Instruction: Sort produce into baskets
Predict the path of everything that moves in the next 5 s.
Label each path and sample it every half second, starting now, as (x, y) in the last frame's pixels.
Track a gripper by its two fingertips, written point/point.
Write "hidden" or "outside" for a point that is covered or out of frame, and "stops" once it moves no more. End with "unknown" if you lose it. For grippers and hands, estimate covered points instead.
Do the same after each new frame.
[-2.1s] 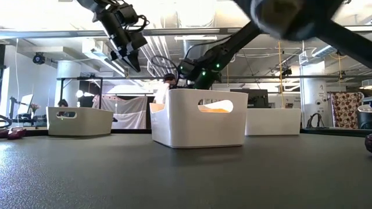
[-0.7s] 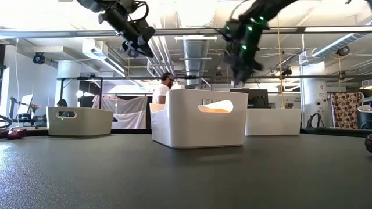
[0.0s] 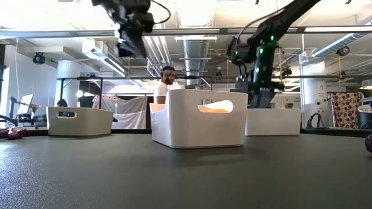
small purple eggplant: (17, 133) (17, 133) (17, 133) (17, 133) (17, 133) (16, 134) hidden (3, 134) (67, 106) (115, 85) hidden
left gripper: (141, 57)/(146, 56) (95, 51)/(99, 49) (52, 82)/(63, 82) (31, 112)/(39, 112) (13, 121)/(20, 119) (5, 129)/(12, 127) (1, 138)/(10, 137) (0, 137)/(6, 137) (65, 107)/(70, 107) (106, 96)/(111, 95) (90, 114)/(98, 115)
right gripper: (249, 116)/(259, 117) (234, 70)/(243, 73) (221, 50)/(230, 58) (214, 44)/(224, 53) (213, 46)/(224, 54) (215, 49)/(226, 57) (217, 52)/(227, 59) (219, 56)/(229, 62) (219, 55)/(230, 63) (219, 47)/(230, 59) (221, 36)/(232, 51)

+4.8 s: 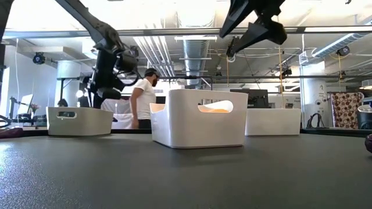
slender purple eggplant: (9, 133) (9, 133) (9, 133) (9, 133) (9, 133) (8, 134) (5, 134) (2, 135) (1, 134) hidden hidden
left gripper: (93, 112)/(98, 112) (85, 118)/(99, 119) (82, 92)/(94, 90) (50, 105)/(57, 105) (22, 126)/(28, 127) (10, 135)/(16, 135) (7, 135)/(13, 136) (2, 135)/(7, 136) (14, 124)/(19, 125) (13, 124)/(17, 125) (4, 131)/(5, 133)
right gripper: (221, 37)/(231, 52) (222, 35)/(235, 50) (210, 39)/(220, 49) (200, 36)/(210, 45) (201, 38)/(210, 46) (208, 46)/(217, 52) stops

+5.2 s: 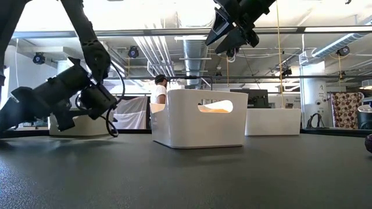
slender purple eggplant: hidden (3, 136) (42, 122) (90, 105) hidden hidden hidden hidden hidden hidden hidden
left gripper: (0, 134)/(0, 136) (0, 137)/(4, 139) (40, 123)/(44, 124) (89, 103)/(94, 104) (83, 113)/(92, 114) (88, 92)/(98, 89) outside outside outside outside outside
right gripper: (206, 45)/(216, 53) (206, 45)/(216, 53) (208, 42)/(218, 52) (211, 38)/(222, 52) (224, 33)/(235, 50) (220, 35)/(230, 49) (210, 46)/(220, 56) (201, 61)/(211, 69) (192, 75)/(202, 82) stops

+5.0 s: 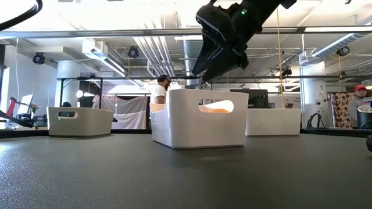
large dark purple eggplant: hidden (24, 75) (82, 66) (75, 83) (82, 95) (85, 108) hidden hidden hidden hidden hidden
rounded dark purple produce: (370, 143) (370, 143) (370, 143) (370, 143) (370, 143) (370, 143) (370, 143) (370, 143) (370, 143) (324, 121) (244, 94)
left gripper: outside (0, 77)/(5, 73) (80, 66)/(92, 64) (73, 82)/(86, 82) (80, 95)/(93, 96) (82, 113)/(96, 114) (80, 120)/(94, 120) (75, 113)/(87, 116) (101, 78)/(110, 75) (116, 54)/(124, 48) (119, 55)/(126, 50)
right gripper: (194, 75)/(203, 81) (194, 38)/(202, 48) (213, 5)/(216, 15) (267, 33)/(273, 45) (305, 41)/(310, 55) (328, 25)/(332, 41) (340, 33)/(344, 42) (371, 142)/(371, 145) (371, 143)/(371, 146) (322, 118)/(329, 123) (240, 93)/(247, 96)

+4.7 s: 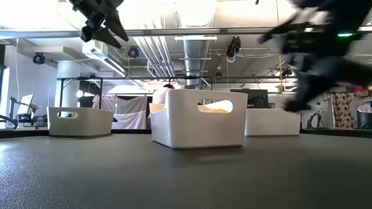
rounded dark purple produce: (295, 106) (209, 85) hidden hidden hidden hidden hidden hidden hidden hidden hidden
left gripper: (120, 48)/(128, 41) (119, 60)/(126, 57) (124, 70)/(130, 68) (129, 79)/(136, 77) (153, 73)/(158, 67) (167, 99)/(173, 95) (174, 109)/(181, 107) (180, 116)/(187, 115) (184, 119)/(192, 117) (186, 119)/(193, 117) (187, 119)/(194, 118)
right gripper: (292, 105)/(300, 108) (205, 86)/(212, 88) (204, 102)/(211, 103) (202, 115)/(211, 116) (216, 74)/(221, 75) (262, 31)/(270, 40) (282, 41)/(294, 51) (290, 45)/(303, 55) stops

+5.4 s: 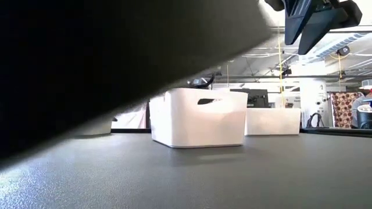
left gripper: (188, 120)/(195, 118) (188, 118)/(195, 116) (187, 115)/(194, 114) (189, 115)/(196, 114) (191, 116)/(198, 114) (193, 116)/(200, 114) (196, 116)/(203, 114) (199, 115)/(206, 114) (202, 113)/(209, 111) (205, 107)/(211, 105) (204, 106)/(210, 104)
right gripper: (287, 45)/(301, 55) (283, 42)/(297, 52) (278, 38)/(294, 50) (276, 37)/(292, 50) (275, 36)/(291, 49) (275, 36)/(291, 49) (274, 36)/(290, 49) (272, 36)/(288, 49) (270, 36)/(286, 49) stops

